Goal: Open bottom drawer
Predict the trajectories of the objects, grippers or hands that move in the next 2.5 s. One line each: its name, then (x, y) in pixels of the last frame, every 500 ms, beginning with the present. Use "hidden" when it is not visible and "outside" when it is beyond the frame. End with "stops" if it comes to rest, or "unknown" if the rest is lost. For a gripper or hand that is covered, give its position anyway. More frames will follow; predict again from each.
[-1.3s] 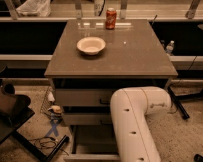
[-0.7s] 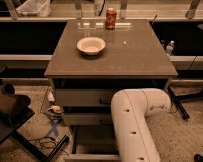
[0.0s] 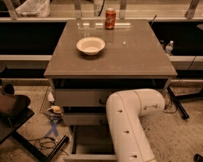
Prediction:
gray drawer: (111, 143) (111, 144) (111, 148) (112, 153) stops

